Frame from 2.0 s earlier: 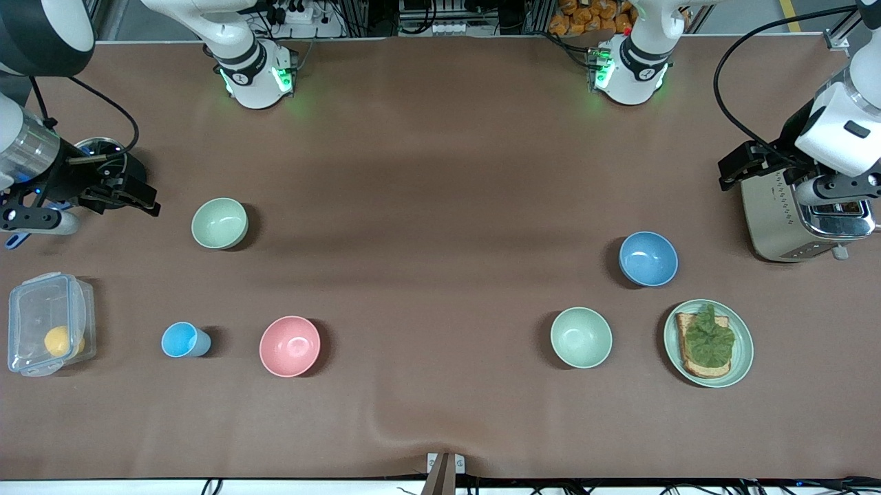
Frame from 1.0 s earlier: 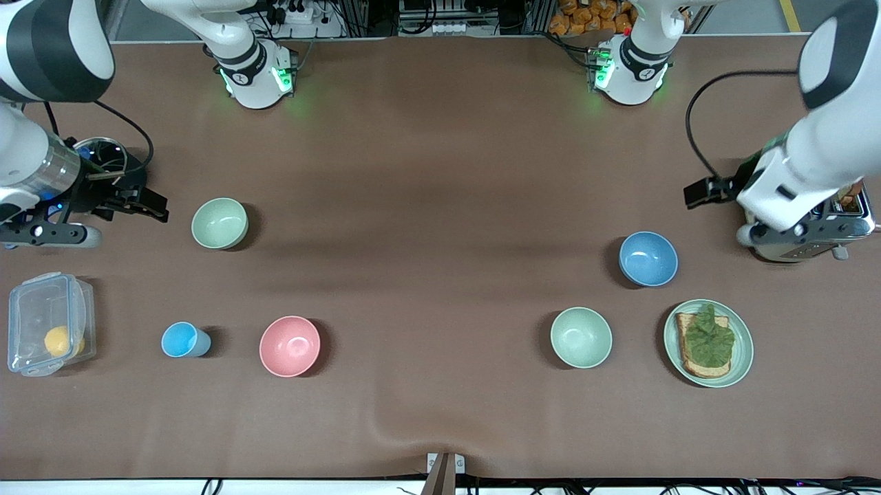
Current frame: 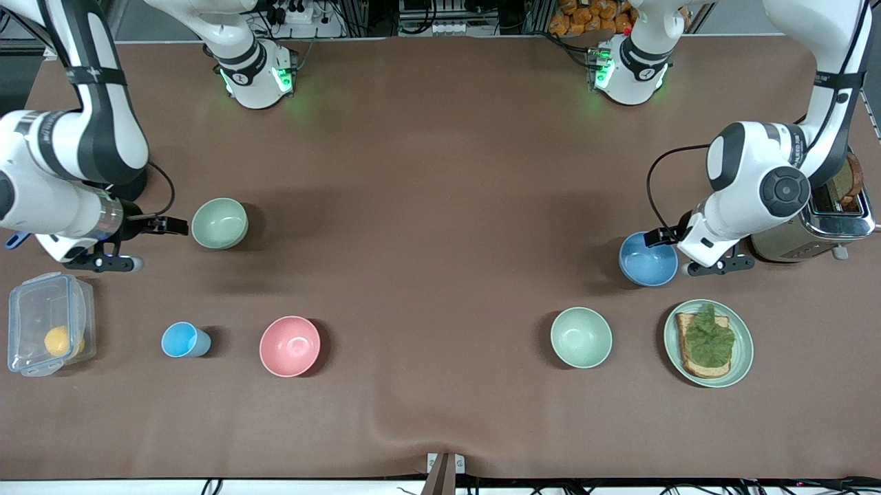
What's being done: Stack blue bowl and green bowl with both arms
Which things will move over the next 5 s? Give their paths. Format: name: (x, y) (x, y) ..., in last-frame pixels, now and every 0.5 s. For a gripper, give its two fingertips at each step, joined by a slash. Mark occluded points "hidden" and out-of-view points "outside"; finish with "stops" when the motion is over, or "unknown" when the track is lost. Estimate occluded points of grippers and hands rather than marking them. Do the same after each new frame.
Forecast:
green bowl: (219, 223) (219, 223) (219, 223) (219, 223) (226, 222) (235, 221) (244, 220) (282, 216) (334, 214) (384, 211) (428, 206)
robot's left gripper: (650, 244)/(688, 239) (652, 252)/(689, 247) (653, 254)/(689, 249) (654, 255)/(687, 250) (657, 255)/(682, 251) (659, 256)/(678, 253) (669, 256)/(671, 256) (669, 257)/(671, 257) (673, 262)/(675, 262) (679, 267)/(681, 267) (671, 268)/(673, 268)
robot's right gripper: (144, 229)/(184, 231) (156, 230)/(193, 228) (166, 229)/(200, 224) (181, 229)/(203, 226) (192, 229)/(200, 228) (204, 225)/(205, 225) (223, 218)/(224, 218) (257, 210)/(258, 210) (316, 203)/(317, 203) (370, 196)/(371, 197) (413, 193)/(413, 194)

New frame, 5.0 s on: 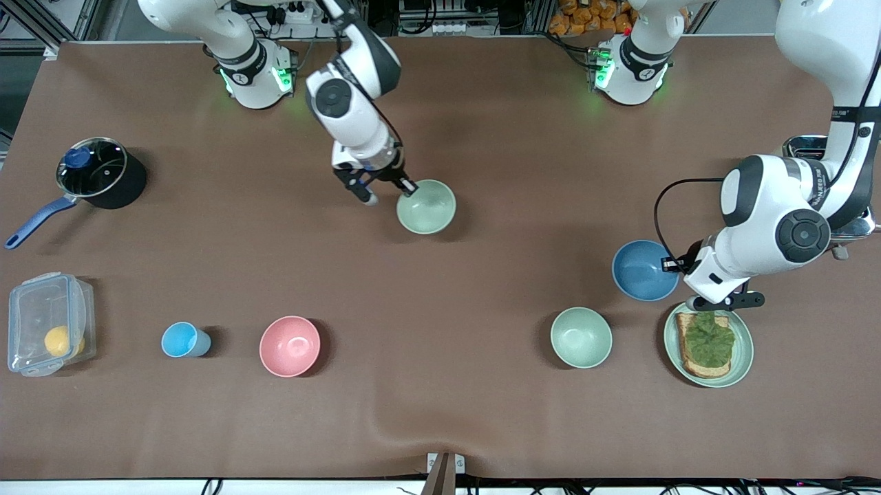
green bowl: (427, 206) (444, 209) (449, 212) stops
blue bowl: (644, 271) (625, 266) (601, 258) (582, 257) (552, 246) (523, 232) (497, 220) (473, 209) (457, 209) (447, 211) (445, 214)
robot's left gripper: (672, 268)/(674, 268) (650, 264)/(652, 264) (627, 258)/(629, 258) (609, 256)/(611, 256) (587, 248)/(589, 248) (544, 224)/(546, 223) (514, 208)/(516, 208) (498, 204)/(500, 204) (481, 205)/(483, 205) (472, 204)/(473, 204) (470, 208)/(471, 208)
robot's right gripper: (410, 193)/(411, 194) (429, 195)/(430, 195) (433, 197)/(434, 198) (426, 196)/(435, 207) (409, 192)/(427, 218) (386, 204)/(396, 238) (401, 211)/(405, 245) (411, 213)/(412, 245) stops

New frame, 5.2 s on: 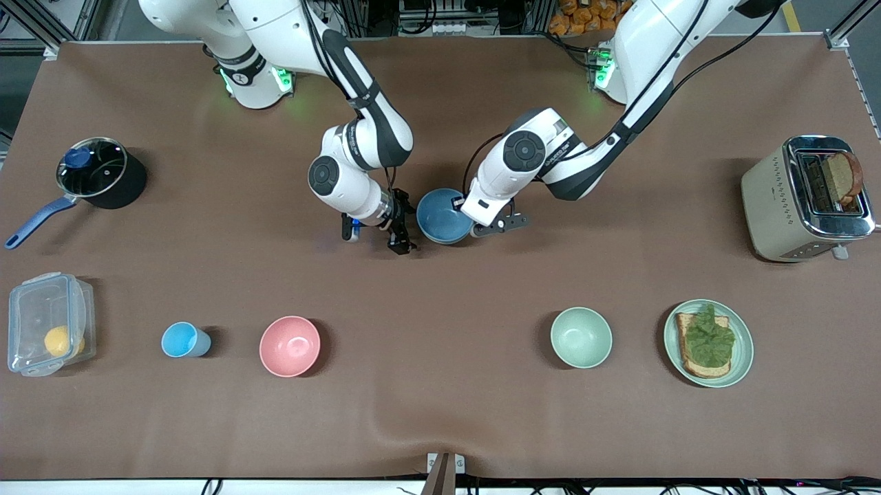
robot's left gripper: (468, 210)/(470, 210) (468, 210)/(470, 210) (456, 216)/(481, 209) (479, 232)/(515, 220) (566, 229)/(609, 208) (659, 229)/(710, 212) (722, 208)/(776, 197) (717, 195)/(773, 188) (719, 185)/(776, 180) (717, 179)/(772, 175) (719, 176)/(774, 172)
robot's right gripper: (413, 213)/(414, 246) (413, 213)/(414, 246) (414, 212)/(415, 245) (385, 208)/(391, 240) (306, 195)/(319, 229) (246, 194)/(268, 226) (139, 214)/(172, 233) (79, 234)/(119, 246) (85, 216)/(132, 223) stops

